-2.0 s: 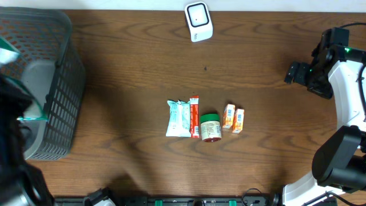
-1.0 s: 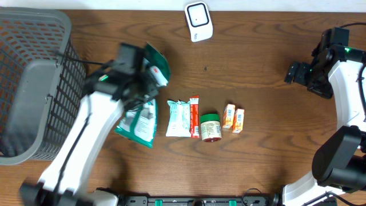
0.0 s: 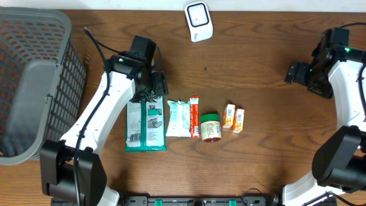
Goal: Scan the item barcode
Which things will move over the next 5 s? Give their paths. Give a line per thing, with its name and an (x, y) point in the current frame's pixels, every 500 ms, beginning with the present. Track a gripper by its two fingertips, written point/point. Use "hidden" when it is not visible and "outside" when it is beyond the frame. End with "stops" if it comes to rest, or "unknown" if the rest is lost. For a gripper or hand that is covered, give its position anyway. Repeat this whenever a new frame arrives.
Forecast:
robot's left gripper: (145, 95)/(164, 91) (119, 97)/(143, 93) (113, 97)/(138, 92) stops
robot's right gripper: (288, 80)/(315, 92) (288, 80)/(315, 92) (288, 80)/(315, 92) (288, 80)/(315, 92) (288, 80)/(315, 92) (288, 80)/(315, 92) (287, 80)/(314, 92) (285, 89)/(285, 89) (256, 85)/(278, 93) (220, 87)/(247, 90) (192, 101)/(219, 98)

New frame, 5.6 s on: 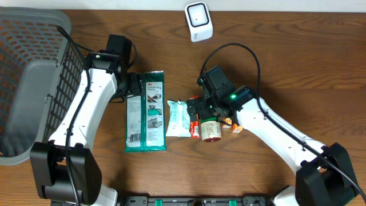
robot's right gripper: (189, 111)/(214, 106) (190, 113)/(215, 107) (191, 114)/(216, 108) (191, 114)/(216, 108) (191, 114)/(217, 109) (191, 116)/(216, 110) (194, 117)/(220, 114) (197, 108)/(226, 104) (196, 113)/(223, 109) (195, 111)/(222, 107) (194, 110)/(221, 105)

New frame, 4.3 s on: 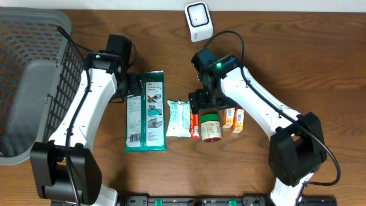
jar with green lid: (210, 128) (210, 128) (210, 128) (210, 128) (210, 128) (209, 127) (201, 116) (210, 104) (210, 103) (213, 104) (216, 106)
robot's right gripper: (195, 111)/(222, 107) (194, 111)/(221, 106) (194, 111)/(220, 107) (192, 121)/(217, 116) (193, 123)/(217, 119) (197, 122)/(211, 120) (193, 105)/(208, 102) (200, 97)/(215, 94) (200, 95)/(215, 92) (202, 93)/(218, 90) (201, 100)/(228, 95)

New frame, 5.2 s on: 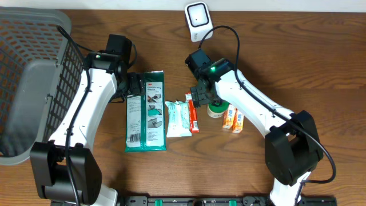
jar with green lid: (217, 106) (217, 106) (217, 106) (217, 106) (216, 106) (216, 106) (215, 105) (212, 101) (208, 96) stops
robot's right gripper: (201, 100)/(228, 95) (203, 69)/(235, 61) (211, 79)/(242, 78) (205, 95)/(231, 100) (203, 99)/(225, 104) (207, 97)/(228, 100) (206, 101)/(226, 105) (205, 96)/(220, 98) (199, 94)/(219, 89) (197, 72)/(225, 63) (202, 82)/(231, 73)

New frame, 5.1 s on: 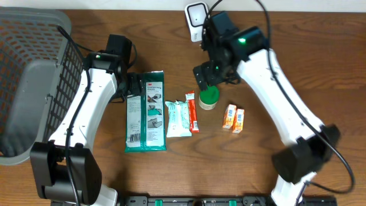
jar with green lid: (209, 97) (209, 97) (209, 97) (209, 98) (207, 99) (206, 93) (203, 64) (199, 36) (195, 9) hidden hidden
robot's right gripper: (200, 84)/(228, 75) (198, 98)/(223, 89) (200, 101)/(219, 94) (198, 102)/(216, 96) (197, 104)/(216, 97) (200, 103)/(214, 97) (212, 78)/(230, 73) (204, 38)/(223, 33) (187, 9)/(204, 5) (192, 3)/(206, 3) outside

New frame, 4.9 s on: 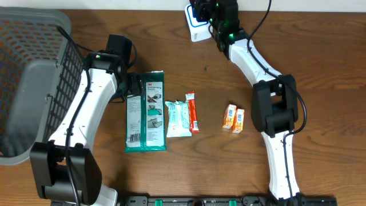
jar with green lid: hidden (216, 11) (302, 59) (323, 91) (324, 105) stops
robot's right gripper: outside (211, 6)/(227, 7) (293, 58)/(313, 61) (318, 87)/(333, 95) (314, 90)/(334, 108) (317, 86)/(337, 106) (289, 57)/(307, 74) (260, 53)/(282, 65) (238, 58)/(261, 66) (204, 92)/(233, 90) (175, 105)/(199, 99)

